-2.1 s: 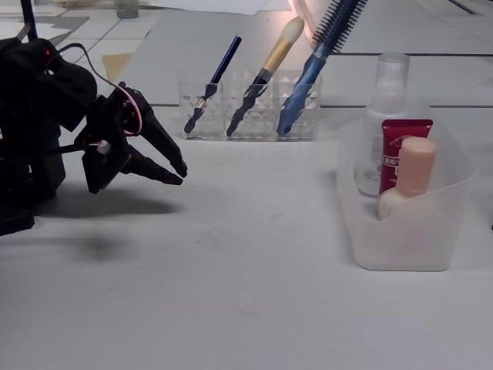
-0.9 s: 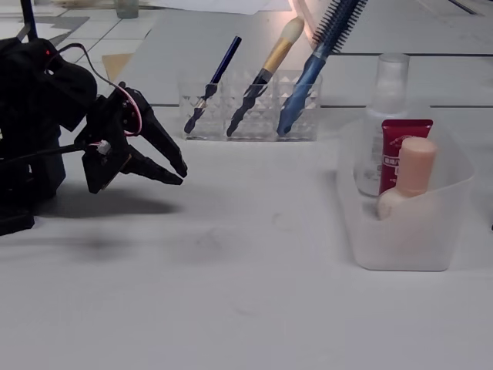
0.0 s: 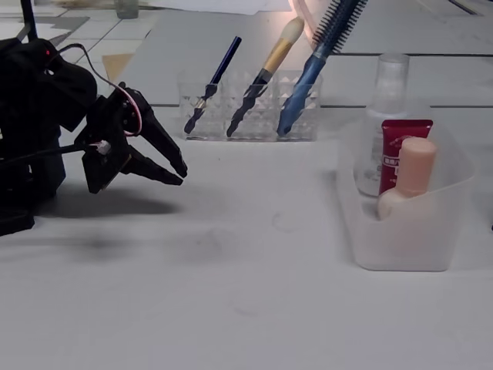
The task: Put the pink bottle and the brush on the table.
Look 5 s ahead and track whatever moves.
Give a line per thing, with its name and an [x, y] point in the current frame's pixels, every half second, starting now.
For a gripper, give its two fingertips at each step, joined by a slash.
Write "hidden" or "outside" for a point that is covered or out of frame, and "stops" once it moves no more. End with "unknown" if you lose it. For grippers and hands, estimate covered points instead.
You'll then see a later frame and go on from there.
gripper: [182, 182]/[182, 182] [182, 182]/[182, 182] [182, 182]/[182, 182] [182, 182]/[182, 182] [182, 182]/[182, 182] [184, 179]/[184, 179] [180, 171]/[180, 171] [184, 165]/[184, 165] [209, 158]/[209, 158] [233, 157]/[233, 157] [263, 149]/[263, 149]

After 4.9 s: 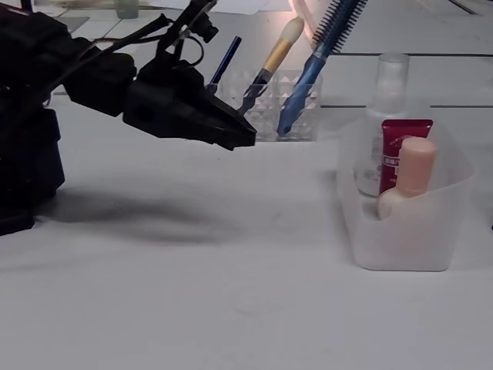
gripper: [256, 148]/[256, 148] [291, 152]/[294, 145] [319, 157]/[326, 134] [354, 166]/[359, 139] [395, 174]/[395, 146] [426, 161]/[422, 135] [435, 169]/[427, 145] [447, 185]/[438, 160] [452, 181]/[445, 167] [453, 175]/[449, 168] [455, 176]/[451, 168]

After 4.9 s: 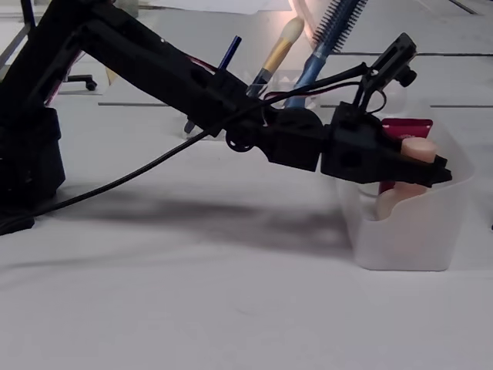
pink bottle: [405, 198] [405, 183] [397, 151] [369, 112] [313, 100] [247, 114] [181, 157] [114, 207] [80, 239] [66, 259] [53, 279]
gripper: [454, 175]/[451, 167] [453, 173]/[450, 165] [456, 110]/[452, 104] [425, 67]/[423, 62] [359, 54]/[359, 49] [290, 86]/[295, 80] [195, 160]/[208, 153] [117, 212]/[138, 206] [102, 221]/[124, 215] [57, 245]/[83, 240] [22, 281]/[50, 273]

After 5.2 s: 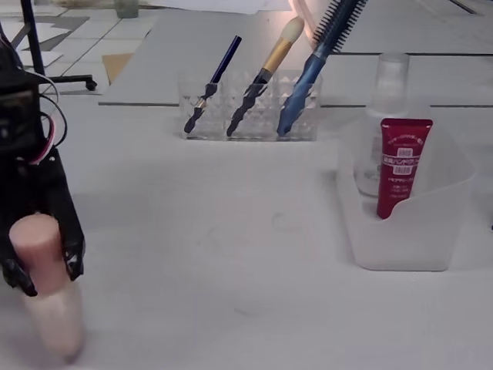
pink bottle: [48, 287] [50, 291] [53, 295] stops
gripper: [27, 295]/[54, 286] [32, 304]/[60, 294] [30, 301]/[59, 291] [35, 310]/[62, 300] [32, 314]/[59, 306] [33, 320]/[77, 306] [33, 319]/[127, 288] [30, 310]/[148, 273] [26, 296]/[159, 260] [27, 248]/[168, 215] [101, 177]/[212, 145]

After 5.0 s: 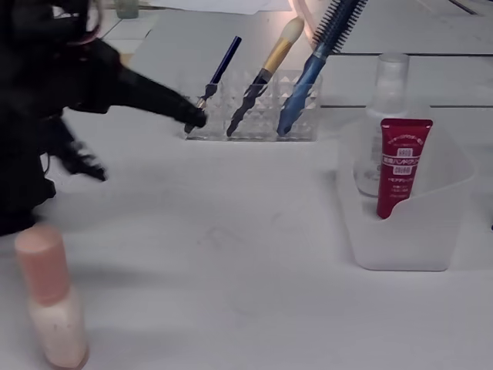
gripper: [101, 177]/[212, 145] [199, 115]/[260, 87] [257, 70]/[275, 50] [273, 48]/[268, 32] [277, 53]/[259, 40] [294, 56]/[271, 45] [298, 54]/[274, 45] [305, 59]/[283, 51] [302, 66]/[284, 60] [304, 69]/[292, 65] [303, 68]/[299, 67]

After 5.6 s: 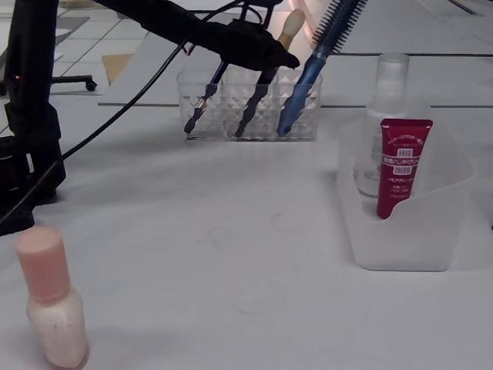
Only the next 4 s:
makeup brush with beige bristles: [270, 72] [262, 43] [254, 13] [236, 11] [212, 26] [181, 61] [145, 110] [114, 159] [98, 209]
gripper: [303, 64]/[300, 63] [303, 21]/[301, 20] outside outside [280, 9]/[279, 7] [214, 80]/[216, 78] [180, 139]/[183, 137] [146, 196]/[150, 194] [112, 254]/[117, 251]

